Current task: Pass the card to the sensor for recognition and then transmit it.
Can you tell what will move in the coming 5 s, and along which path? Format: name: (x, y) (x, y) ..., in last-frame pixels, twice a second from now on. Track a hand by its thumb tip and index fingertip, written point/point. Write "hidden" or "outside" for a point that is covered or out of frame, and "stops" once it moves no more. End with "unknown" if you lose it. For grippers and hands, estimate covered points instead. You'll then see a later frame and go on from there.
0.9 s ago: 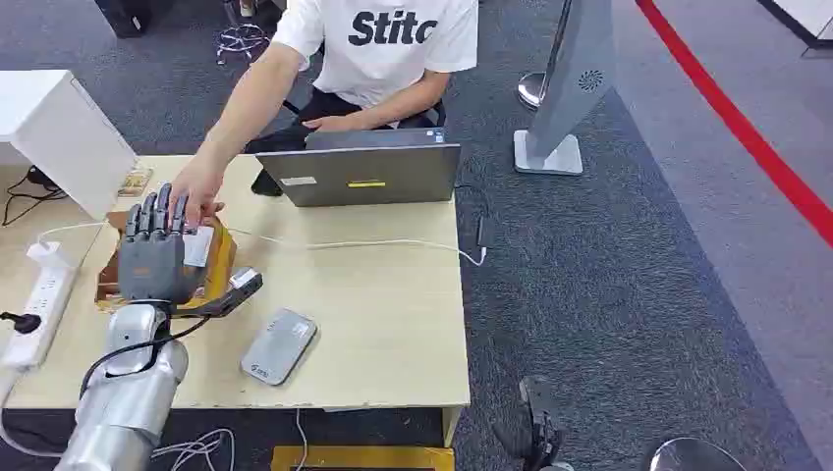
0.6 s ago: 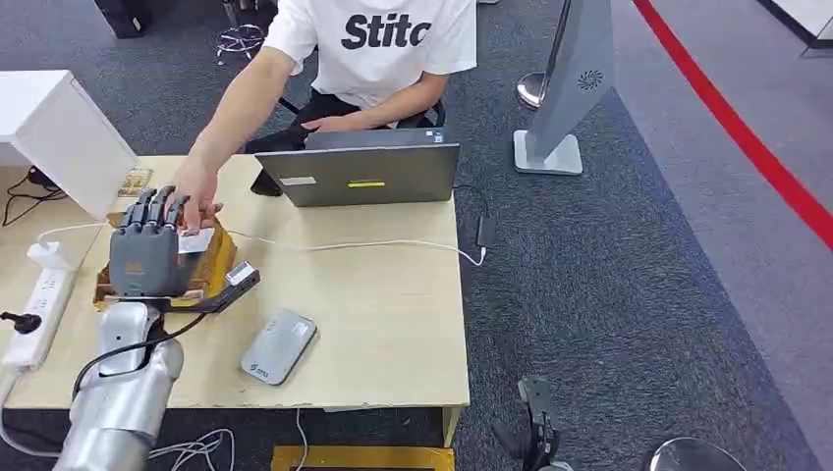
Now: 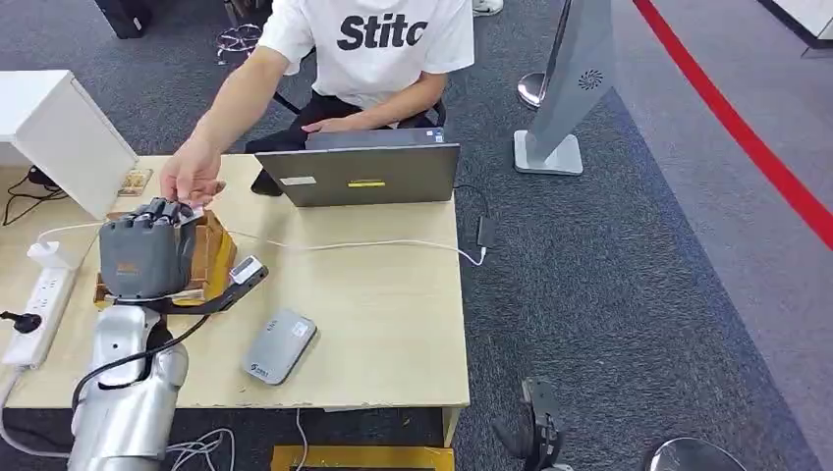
small white card: (187, 215) (221, 239) (273, 327) (252, 294) (231, 261) (213, 233) (203, 226) (198, 198) (193, 176) (190, 182) (190, 183)
left robot hand: (190, 221)/(180, 210) (229, 242)/(217, 234) (282, 333)/(276, 320) (258, 300)/(253, 288) (234, 267)/(229, 255) (213, 240)/(209, 228) (202, 234)/(198, 221) (206, 242)/(200, 204) (215, 259)/(208, 196) (205, 297)/(202, 235) (183, 327)/(181, 263)
right robot hand: (493, 424)/(526, 383) (497, 418)/(531, 386) (508, 424)/(543, 394) (504, 423)/(539, 391) (501, 422)/(534, 389) (498, 422)/(531, 386) (497, 422)/(529, 386) (495, 423)/(528, 387) (495, 424)/(528, 389) (499, 426)/(532, 394) (501, 429)/(535, 397)
human hand on the left: (184, 199)/(195, 204) (219, 126)/(199, 130) (236, 111)/(232, 117) (243, 113)/(237, 121) (251, 116)/(243, 125) (250, 128)/(243, 138) (211, 175)/(219, 193) (197, 175)/(199, 185) (204, 152)/(193, 154) (252, 124)/(243, 128) (291, 98)/(284, 99)
human hand on the right: (303, 127)/(310, 137) (306, 130)/(311, 138) (308, 127)/(314, 137) (294, 125)/(298, 136) (279, 123)/(282, 135) (271, 122)/(273, 135) (290, 125)/(292, 141) (299, 129)/(304, 141) (297, 127)/(300, 141) (289, 116)/(284, 139) (283, 107)/(273, 132)

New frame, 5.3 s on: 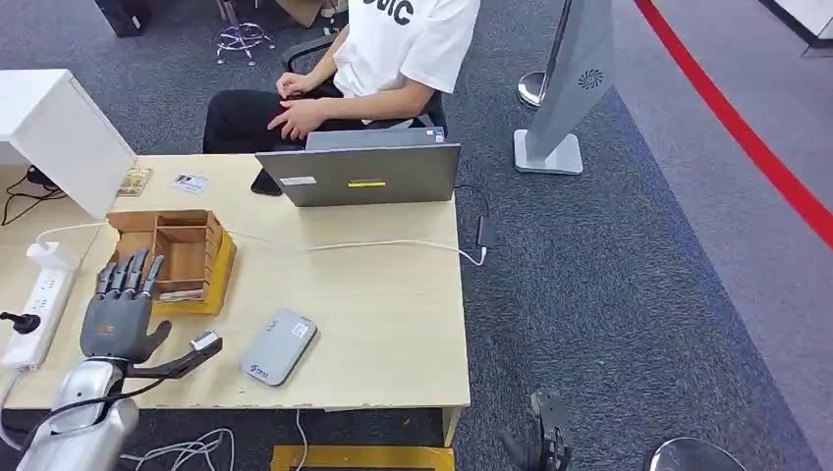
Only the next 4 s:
thin wooden stick: hidden hidden (174, 302) (171, 282) (166, 248) (161, 214) (153, 196) (144, 188) (134, 180)
left robot hand: (168, 323)/(161, 256) (173, 319)/(170, 258) (173, 311)/(172, 280) (168, 287)/(167, 274) (162, 254)/(159, 241) (156, 221)/(151, 208) outside outside outside
right robot hand: (501, 429)/(535, 397) (501, 428)/(535, 395) (500, 427)/(534, 394) (498, 426)/(532, 393) (495, 425)/(529, 391) (492, 425)/(526, 389) (503, 432)/(540, 398) (524, 445)/(565, 415) (544, 458)/(591, 432)
human hand on the left: (285, 94)/(280, 95) (288, 99)/(281, 99) (298, 112)/(289, 112) (277, 124)/(266, 134) (234, 133)/(219, 157) (190, 142)/(172, 181) (165, 151)/(147, 186) (151, 161)/(137, 180) (138, 170)/(126, 174)
human hand on the right: (281, 103)/(268, 127) (292, 110)/(282, 137) (309, 122)/(310, 137) (313, 129)/(320, 136) (305, 130)/(314, 137) (297, 132)/(308, 139) (290, 130)/(299, 140) (282, 125)/(287, 142) (275, 120)/(276, 143)

